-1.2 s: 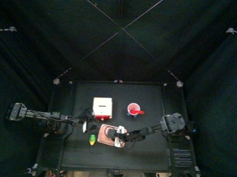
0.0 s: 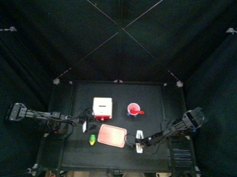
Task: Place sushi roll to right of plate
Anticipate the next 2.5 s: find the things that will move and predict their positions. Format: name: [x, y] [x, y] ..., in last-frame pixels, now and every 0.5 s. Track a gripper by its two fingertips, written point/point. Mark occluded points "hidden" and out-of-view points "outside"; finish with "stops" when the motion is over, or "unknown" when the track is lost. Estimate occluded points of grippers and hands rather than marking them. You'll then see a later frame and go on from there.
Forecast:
dark sushi roll: [130, 140] [135, 139] stops
right gripper: [129, 136]/[128, 143] [133, 135]/[132, 143] [134, 134]/[133, 142] [134, 134]/[133, 142] [133, 133]/[133, 144] [133, 132]/[132, 144]

